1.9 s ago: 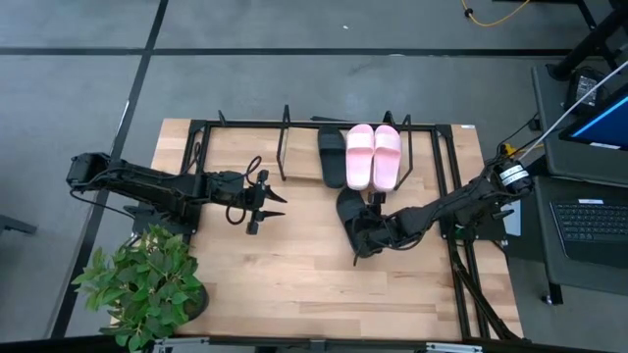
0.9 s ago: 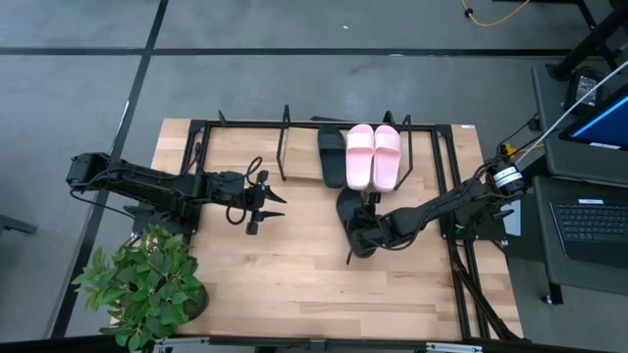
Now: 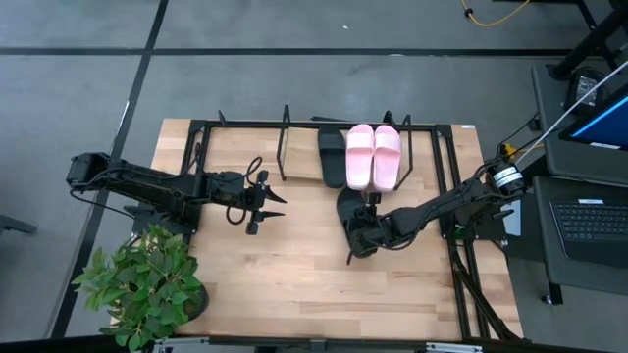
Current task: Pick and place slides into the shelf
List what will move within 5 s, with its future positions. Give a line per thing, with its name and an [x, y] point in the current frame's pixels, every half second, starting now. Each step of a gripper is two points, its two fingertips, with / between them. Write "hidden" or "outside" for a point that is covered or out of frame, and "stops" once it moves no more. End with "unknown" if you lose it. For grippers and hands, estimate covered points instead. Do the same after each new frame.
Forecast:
black slide sandal: [354, 220] [354, 220] [354, 220] [354, 220] [354, 220] [354, 220] [354, 220] [354, 220] [351, 221] [344, 219] [339, 215]
robot's right gripper: [355, 218]/[355, 213] [355, 217]/[355, 213] [355, 218]/[355, 213] [355, 217]/[356, 211] [356, 219]/[357, 213] [355, 218]/[355, 212] [354, 218]/[355, 212] [357, 216]/[357, 213] [353, 215]/[353, 214] [346, 207]/[346, 207] [341, 203]/[341, 203]

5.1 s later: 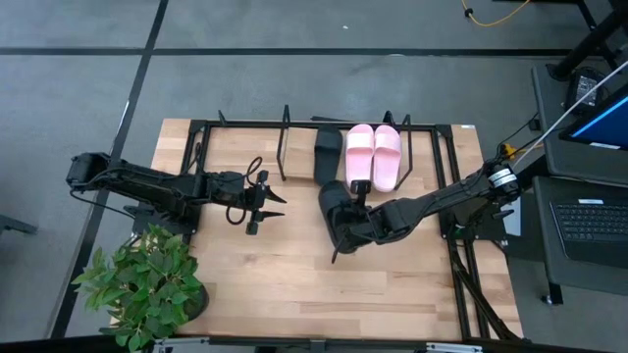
black slide sandal: [339, 216] [328, 203] [316, 174] [312, 157] [304, 150] [297, 145] stops
robot's right gripper: [341, 203]/[341, 203] [332, 189]/[332, 189] [322, 161]/[322, 161] [318, 142]/[318, 142] [308, 136]/[308, 136] [303, 131]/[303, 131] [303, 135]/[303, 135] [303, 138]/[303, 138] [303, 141]/[303, 140] [303, 134]/[304, 134] [304, 133]/[304, 132]

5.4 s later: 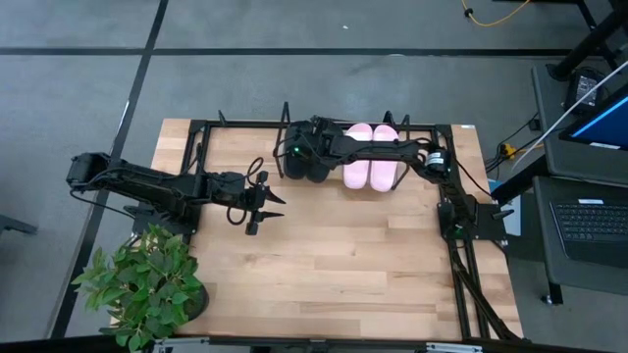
robot's left gripper: [286, 205]/[284, 215] [286, 205]/[284, 215] [286, 205]/[284, 215] [286, 205]/[284, 215] [286, 205]/[284, 215] [286, 205]/[284, 215] [287, 204]/[285, 215] [287, 200]/[286, 210] [281, 206]/[281, 206] [282, 208]/[282, 208] [271, 182]/[271, 183]
robot's right gripper: [302, 137]/[302, 137] [302, 136]/[302, 135] [302, 139]/[304, 133] [303, 141]/[305, 133] [303, 142]/[306, 132] [301, 143]/[305, 129] [301, 163]/[304, 151] [302, 175]/[302, 175] [305, 209]/[305, 208] [320, 216]/[320, 216] [353, 207]/[353, 206]

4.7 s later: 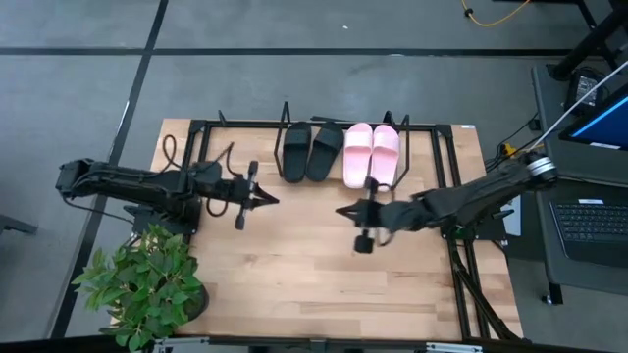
robot's left gripper: [280, 203]/[280, 203] [265, 174]/[265, 174] [257, 178]/[257, 178] [255, 182]/[255, 182] stops
robot's right gripper: [334, 211]/[334, 211] [364, 207]/[364, 206] [372, 208]/[372, 207] [377, 209]/[377, 209] [385, 214]/[385, 214] [397, 219]/[397, 218] [400, 235]/[399, 234] [401, 228]/[400, 227] [396, 217]/[396, 216] stops

